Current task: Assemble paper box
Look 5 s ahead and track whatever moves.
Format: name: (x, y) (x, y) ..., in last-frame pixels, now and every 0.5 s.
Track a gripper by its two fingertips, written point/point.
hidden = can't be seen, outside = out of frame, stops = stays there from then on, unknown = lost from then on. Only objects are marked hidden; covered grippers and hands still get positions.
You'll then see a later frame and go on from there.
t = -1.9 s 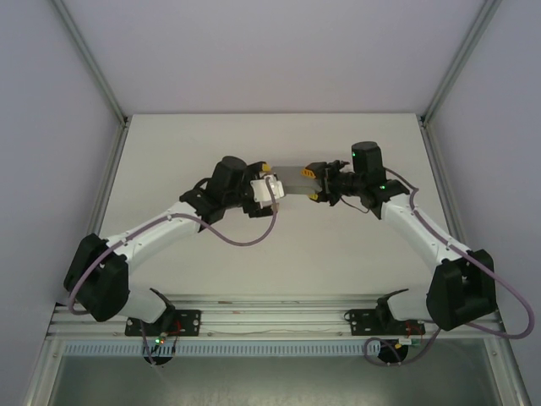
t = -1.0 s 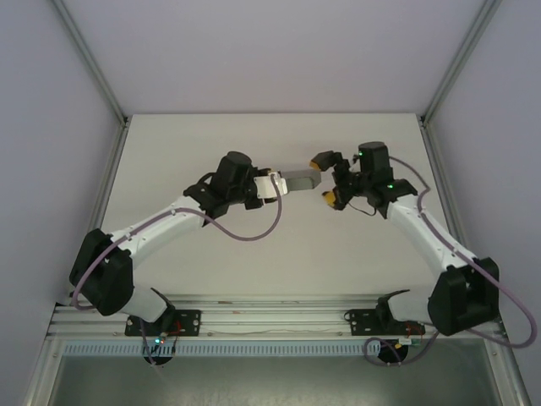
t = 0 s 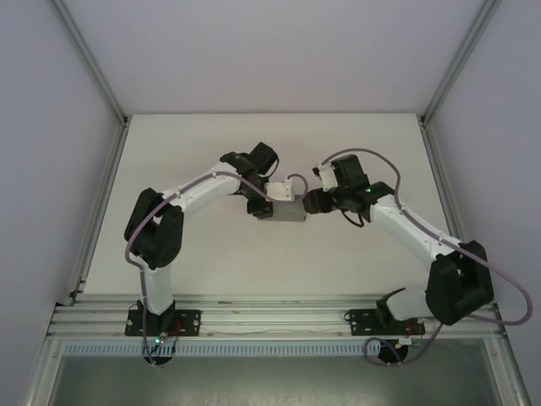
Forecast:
robot's left gripper: (272, 202)/(272, 213) (272, 202)/(272, 213) (271, 200)/(272, 211) (270, 198)/(272, 211) (271, 187)/(277, 213) (246, 180)/(258, 194) (255, 191)/(255, 191) (255, 193)/(256, 193) (255, 196)/(255, 196) stops
robot's right gripper: (301, 203)/(312, 195) (301, 196)/(304, 194) (301, 192)/(301, 192) (300, 191)/(300, 191) (300, 194)/(300, 194) (300, 197)/(300, 197) (297, 197)/(297, 197) (297, 200)/(297, 200) stops

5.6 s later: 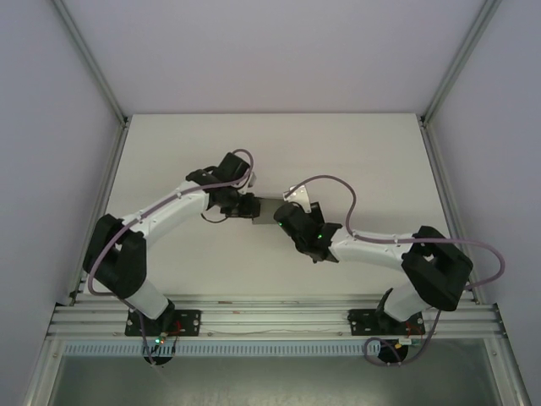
robot's left gripper: (251, 211)/(258, 212) (235, 194)/(255, 192) (244, 198)/(256, 195) (252, 199)/(258, 197) (256, 201)/(262, 199) (255, 202)/(261, 202) (256, 202)/(259, 203) (249, 197)/(265, 199) (195, 167)/(225, 162) (175, 194)/(205, 187) (170, 197)/(200, 189)
robot's right gripper: (296, 205)/(296, 205) (295, 205)/(295, 205) (294, 205)/(294, 205) (291, 211)/(299, 206) (296, 207)/(317, 199) (296, 208)/(307, 205) (298, 207)/(300, 206) (293, 202)/(309, 197) (278, 212)/(291, 182) (282, 220)/(279, 195) (283, 210)/(280, 194)

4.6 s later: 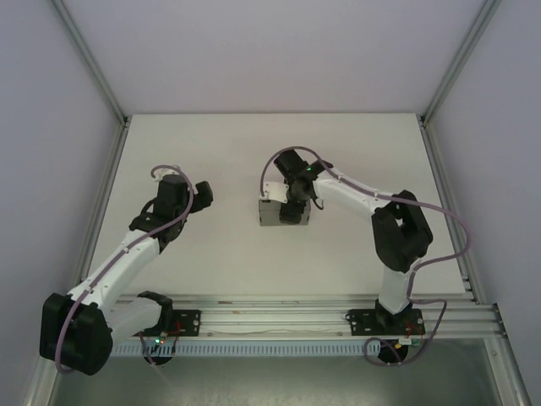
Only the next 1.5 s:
robot's left gripper: (175, 194)/(204, 186) (169, 198)/(199, 189) (165, 196)/(195, 186) (145, 198)/(175, 188)
robot's right gripper: (282, 218)/(279, 195) (283, 213)/(279, 195) (287, 237)/(285, 205) (343, 196)/(372, 183)

